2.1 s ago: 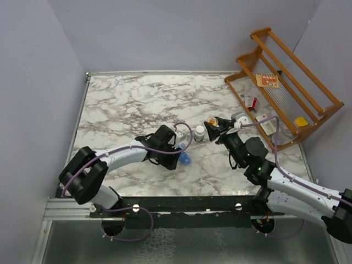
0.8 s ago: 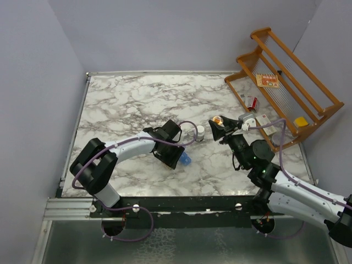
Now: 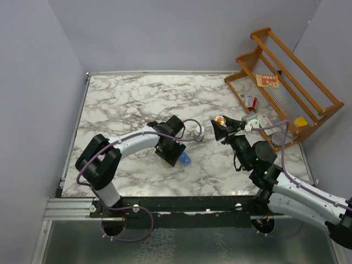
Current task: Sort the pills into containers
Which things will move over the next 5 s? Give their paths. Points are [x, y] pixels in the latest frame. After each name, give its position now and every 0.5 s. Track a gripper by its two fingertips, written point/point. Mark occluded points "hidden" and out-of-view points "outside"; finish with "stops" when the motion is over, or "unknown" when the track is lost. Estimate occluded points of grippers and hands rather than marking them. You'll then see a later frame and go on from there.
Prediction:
round gold jar lid: [220, 120] [221, 121] [221, 123] [221, 124] [222, 126] [218, 141] [210, 151] [205, 155] [200, 158] [197, 159] [194, 160]
robot's right gripper: [213, 119]/[221, 115] [214, 120]/[223, 117] [214, 121]/[222, 118] [215, 121]/[224, 119] [216, 123]/[224, 121] [212, 139]/[220, 137] [206, 151]/[213, 148] [200, 155]/[206, 152] [195, 159]/[201, 155] [192, 160]/[197, 156] [190, 162]/[194, 158]

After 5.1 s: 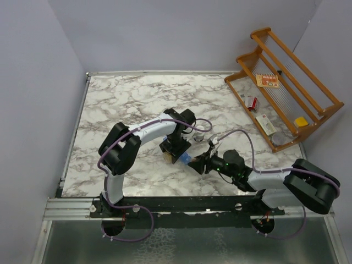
robot's right gripper: [189, 163]/[193, 158] [185, 164]/[189, 159] [187, 159]/[192, 154] [190, 157]/[195, 153] stops

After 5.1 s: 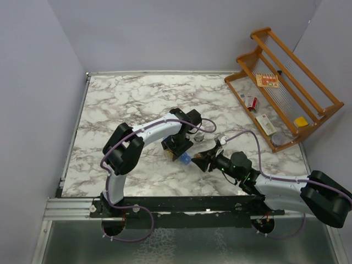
round gold jar lid: [197, 156] [197, 156] [197, 156] [198, 156] [198, 156] [200, 155] [200, 155] [200, 155] [200, 155] [198, 149] [196, 138]
robot's left gripper: [167, 153]/[174, 160] [165, 155]/[172, 161] [164, 159]/[171, 165] [165, 158]/[172, 164] [165, 157]/[172, 164] [165, 154]/[171, 161] [162, 152]/[169, 159] [165, 151]/[172, 157] [167, 147]/[174, 154] [162, 141]/[171, 148] [159, 133]/[168, 140]
robot's right gripper: [192, 158]/[197, 153] [193, 158]/[198, 153] [193, 157]/[198, 153] [193, 157]/[198, 153] [193, 157]/[198, 152] [194, 156]/[199, 152] [194, 157]/[199, 152] [194, 157]/[199, 152] [196, 157]/[201, 153] [194, 153]/[199, 149] [189, 136]/[194, 130]

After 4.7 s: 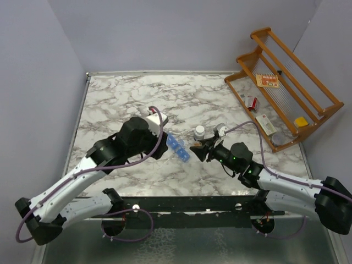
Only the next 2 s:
clear jar of yellow pills: hidden [164, 131] [166, 142] [170, 151] [176, 156]
round gold jar lid: [197, 145] [195, 134] [191, 118] [189, 143] [193, 158]
robot's left gripper: [159, 141]/[167, 148] [163, 132]/[172, 139] [170, 140]/[176, 150] [177, 149]/[180, 161] [184, 154]/[184, 167]
robot's right gripper: [191, 146]/[197, 141] [188, 135]/[194, 129] [184, 122]/[189, 113] [184, 149]/[183, 137] [189, 166]/[185, 153]

